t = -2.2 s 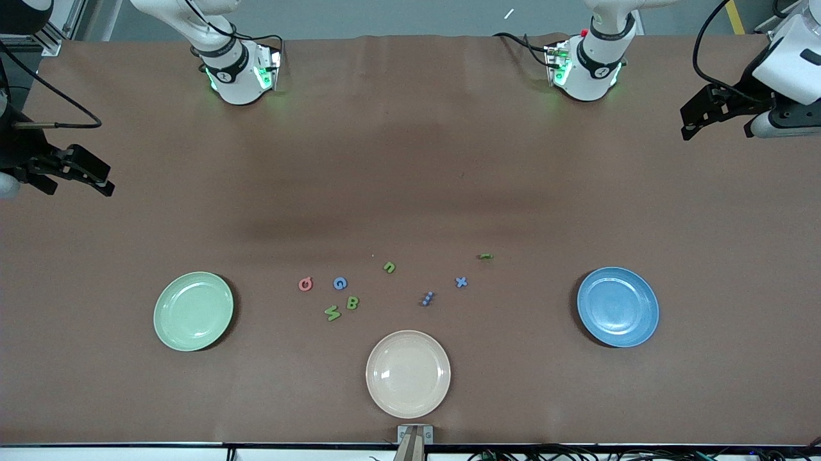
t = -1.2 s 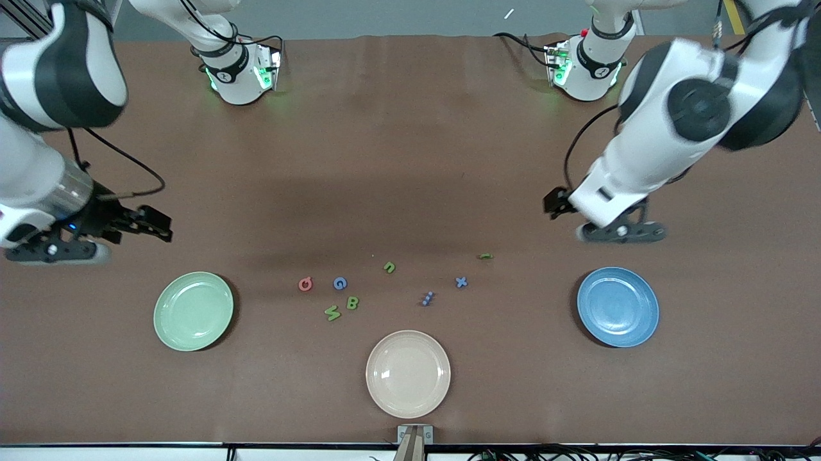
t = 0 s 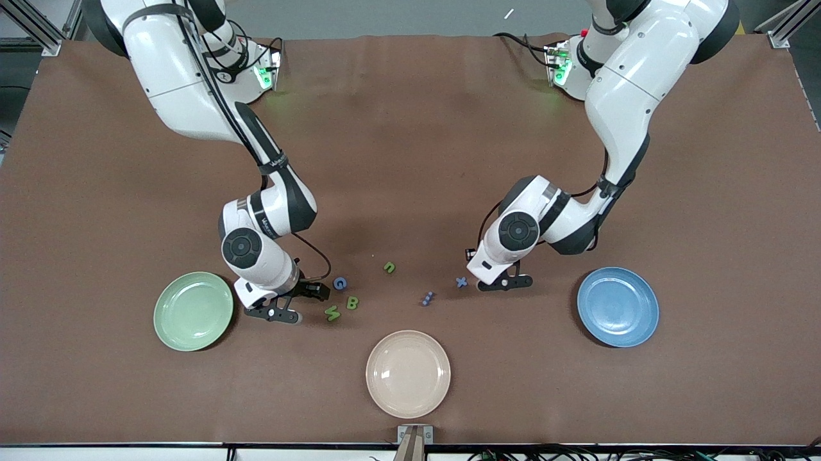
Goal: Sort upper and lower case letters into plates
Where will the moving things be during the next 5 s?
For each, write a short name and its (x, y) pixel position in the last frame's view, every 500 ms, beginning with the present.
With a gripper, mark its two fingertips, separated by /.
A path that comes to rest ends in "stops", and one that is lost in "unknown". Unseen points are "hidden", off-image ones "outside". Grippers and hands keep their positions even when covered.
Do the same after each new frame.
robot's left gripper: (478, 258)/(499, 256) (481, 258)/(493, 257) (545, 296)/(559, 293) (614, 306)/(633, 303) (560, 305)/(594, 296) (462, 280)/(487, 272) (457, 286)/(473, 280) (456, 287)/(470, 282) (453, 289)/(466, 283) (455, 288)/(464, 284) (517, 311)/(526, 306)
robot's right gripper: (290, 293)/(322, 298) (289, 285)/(320, 290) (299, 284)/(312, 286) (273, 298)/(286, 299) (192, 320)/(207, 318) (202, 320)/(235, 314) (289, 302)/(321, 301) (322, 292)/(353, 291) (332, 285)/(352, 285) (333, 287)/(346, 286) (275, 311)/(288, 311)

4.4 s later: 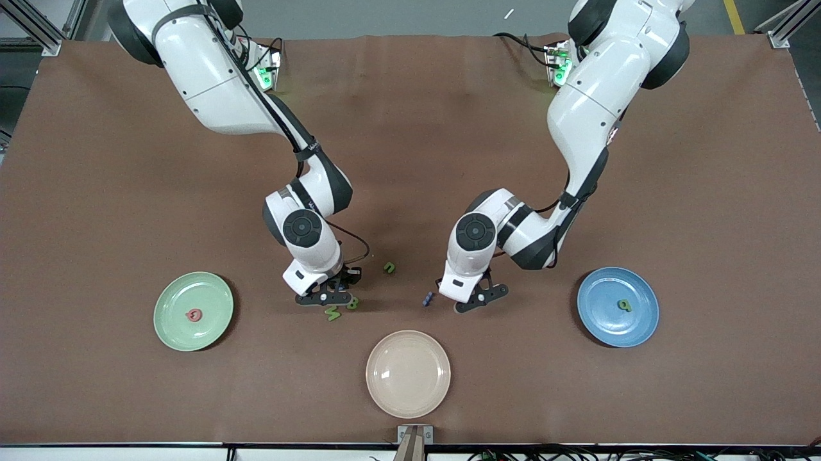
robot's left gripper: (455, 288)/(464, 284) (503, 308)/(512, 303) (599, 310)/(609, 307) (594, 305)/(615, 301) (468, 275)/(503, 270) (424, 278)/(455, 280) (417, 284)/(438, 291) (417, 289)/(434, 297) (424, 294)/(428, 296) (487, 319)/(490, 320) (578, 315)/(582, 315)
robot's right gripper: (335, 286)/(347, 286) (287, 307)/(299, 307) (203, 326)/(217, 322) (193, 326)/(222, 317) (254, 323)/(283, 319) (301, 324)/(329, 318) (324, 319)/(351, 312) (327, 319)/(348, 313) (328, 319)/(342, 315) (305, 325)/(318, 322) (206, 341)/(218, 335)

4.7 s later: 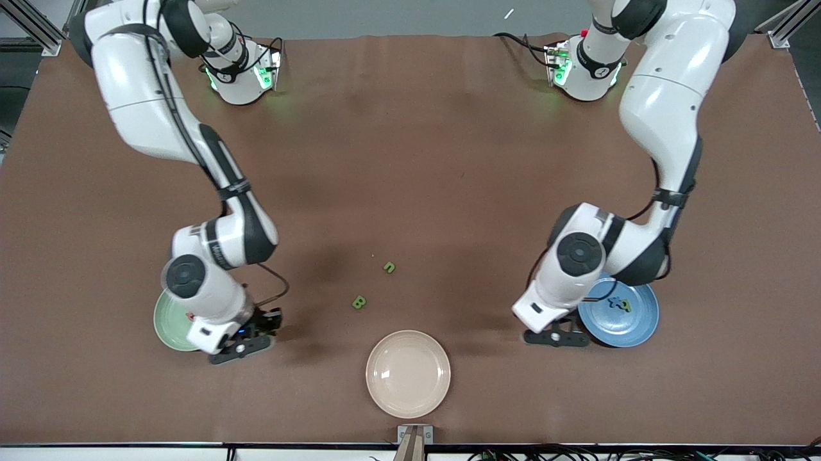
robot's left gripper: (537, 324)/(541, 324) (610, 309)/(613, 309) (627, 303)/(631, 303) (611, 302)/(634, 304) (582, 301)/(619, 303) (560, 300)/(597, 299) (509, 287)/(544, 281) (494, 282)/(525, 274) (444, 274)/(468, 263) (392, 273)/(410, 259) (380, 273)/(395, 262)
robot's right gripper: (258, 338)/(271, 334) (188, 327)/(200, 320) (198, 313)/(221, 299) (247, 323)/(274, 314) (306, 309)/(333, 315) (341, 302)/(362, 315) (350, 303)/(369, 314) (356, 307)/(363, 311) (303, 323)/(312, 326) (213, 327)/(223, 326) (177, 305)/(186, 303)

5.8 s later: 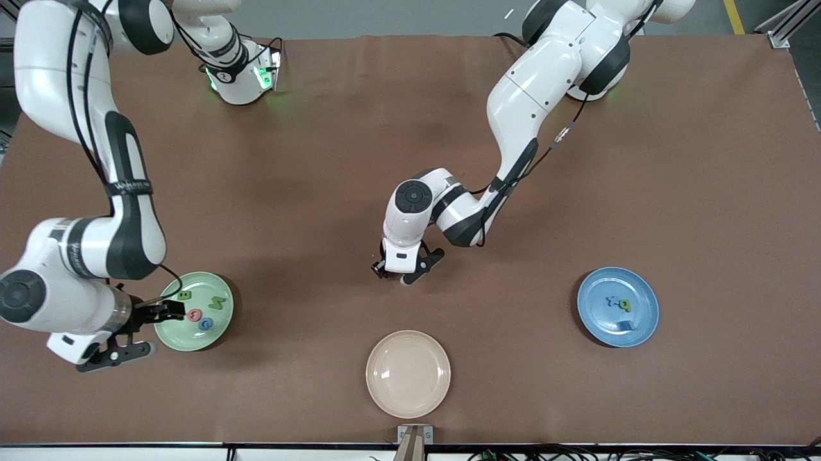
robot's left gripper: (384, 274)/(397, 264) (384, 274)/(390, 269) (398, 267)/(398, 267) (435, 291)/(435, 291) (530, 293)/(530, 293) (615, 298)/(617, 297) (603, 304)/(628, 295) (657, 287)/(704, 274) (696, 215)/(751, 204) (698, 170)/(752, 166) (687, 149)/(741, 145)
robot's right gripper: (142, 326)/(182, 316) (91, 301)/(140, 291) (68, 226)/(119, 221) (53, 192)/(105, 189) (45, 180)/(99, 177) (25, 169)/(82, 166) (23, 179)/(80, 176) (13, 181)/(70, 179) (4, 183)/(63, 181) stops

